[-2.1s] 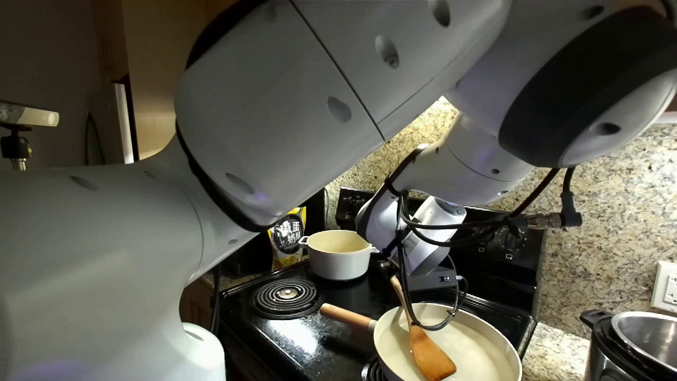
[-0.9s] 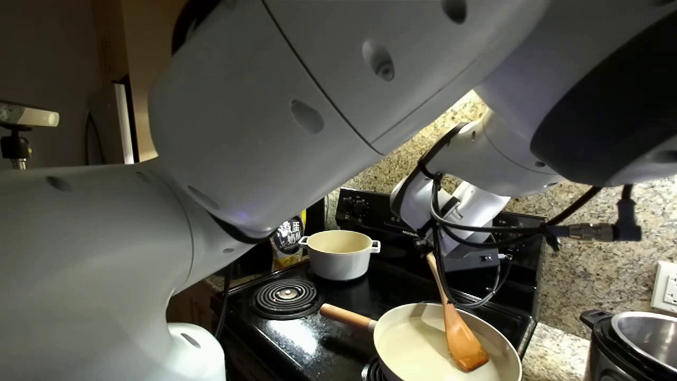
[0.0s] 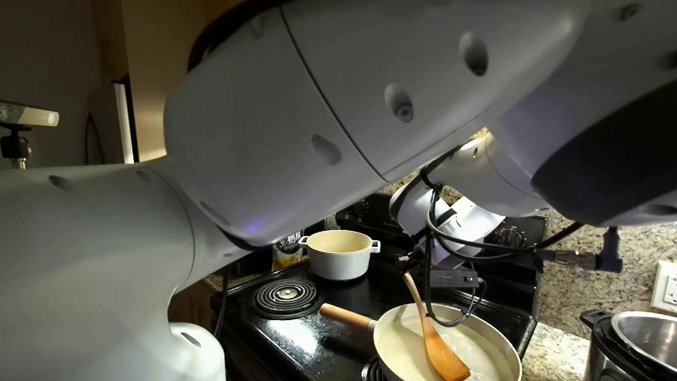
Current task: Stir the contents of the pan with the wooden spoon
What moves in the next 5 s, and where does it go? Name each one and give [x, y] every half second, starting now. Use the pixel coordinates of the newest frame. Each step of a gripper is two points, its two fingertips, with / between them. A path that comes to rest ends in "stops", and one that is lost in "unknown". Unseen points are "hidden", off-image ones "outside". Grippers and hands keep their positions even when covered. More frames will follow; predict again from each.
wooden spoon: [435, 334] [433, 327] [446, 329] [444, 325] [454, 330] [452, 338] [437, 333] [435, 324] [457, 329] [460, 342] [446, 333]
gripper: [408, 275]/[400, 275] [407, 269]/[399, 268] [425, 270]/[417, 269] [423, 266]/[415, 266] [433, 265]/[425, 265] [436, 277]/[427, 277] [413, 276]/[405, 276] [414, 264]/[406, 264] [435, 263]/[427, 264] [438, 275]/[429, 275] [409, 275]/[401, 275]

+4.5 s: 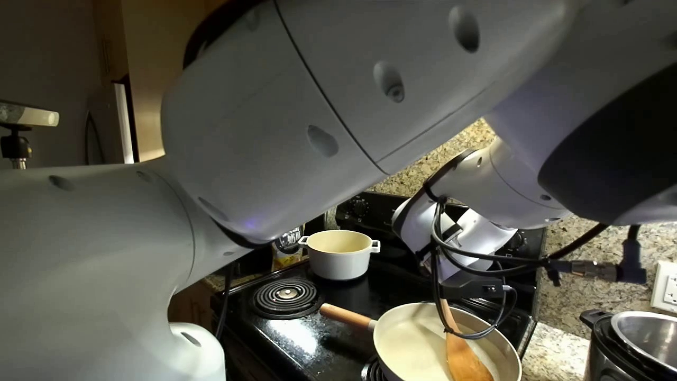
wooden spoon: [460, 343] [445, 332] [433, 325] [438, 338] [442, 351] [425, 336] [426, 325] [446, 328] [453, 342] [439, 346] [442, 338]
gripper: [436, 275]/[428, 276] [407, 274]/[400, 275] [408, 268]/[401, 269] [432, 276]/[424, 277] [422, 287]/[414, 287] [400, 280]/[393, 280] [406, 265]/[398, 265] [430, 264]/[422, 263] [441, 276]/[433, 275] [418, 280]/[410, 278] [406, 271]/[398, 270]

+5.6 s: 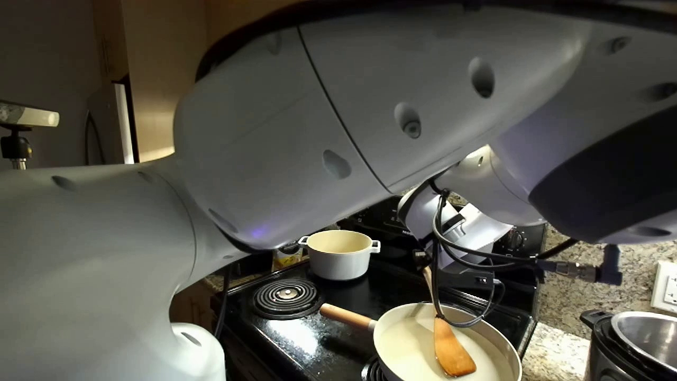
wooden spoon: [446, 329] [441, 334] [435, 335] [435, 325] [452, 335] [457, 347] [435, 344] [425, 328] hidden hidden hidden
gripper: [428, 268]/[420, 268] [438, 280]/[430, 279] [410, 283]/[402, 282] [410, 270]/[403, 270] [437, 268]/[428, 268] [441, 278]/[432, 278] [412, 267]/[404, 267] [403, 255]/[395, 256] [421, 251]/[412, 252] [439, 256]/[430, 257] [425, 260]/[416, 261]

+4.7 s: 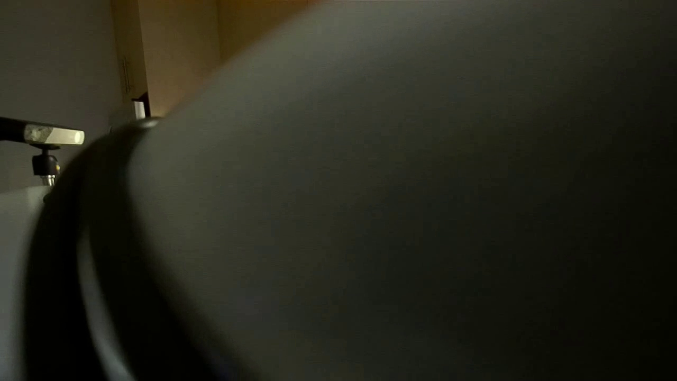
wooden spoon: hidden hidden [433, 317] [441, 318] [456, 328] [457, 342] [431, 330] [435, 315] [450, 316] [466, 335] [457, 348]
gripper: [437, 257]/[428, 258] [414, 259]/[406, 260] [394, 249]/[386, 251] [402, 240]/[395, 242] [425, 247]/[417, 248] [428, 260]/[419, 260] [405, 257]/[397, 257] [407, 247]/[399, 247] [425, 245]/[417, 245] [444, 255]/[435, 255] [435, 266]/[427, 265]

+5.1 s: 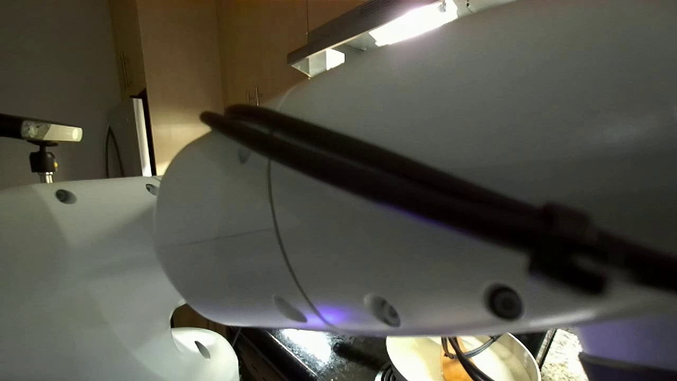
wooden spoon: [453, 351] [439, 334] [445, 329] [448, 338] [451, 346] [453, 354] [445, 343] hidden hidden hidden hidden
gripper: [428, 266]/[420, 265] [411, 263]/[403, 262] [419, 255]/[411, 254] [436, 260]/[427, 259] [436, 269]/[428, 269] [425, 272]/[417, 271] [411, 263]/[403, 263] [411, 249]/[403, 250] [425, 252]/[417, 253] [429, 258]/[421, 258] [426, 259]/[418, 259]

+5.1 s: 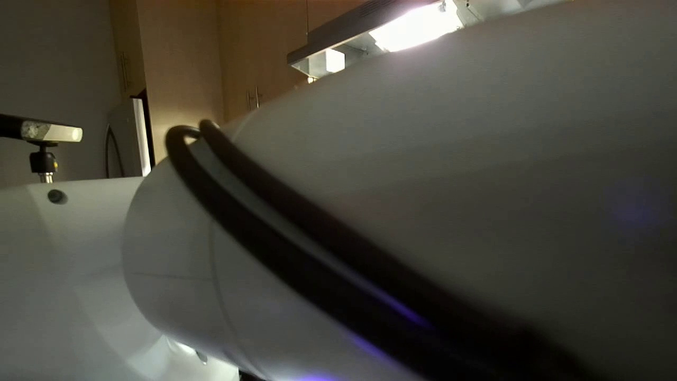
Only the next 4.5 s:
wooden spoon: hidden hidden hidden hidden hidden hidden [459, 336] [457, 348] [451, 351] [451, 351]
gripper: [426, 259]/[418, 259] [424, 258]/[416, 258] [415, 253]/[407, 253] [421, 245]/[413, 246] [429, 246]/[421, 246] [430, 261]/[422, 261] [426, 269]/[418, 268] [431, 269]/[412, 268] [431, 260]/[403, 259] [428, 240]/[398, 240]

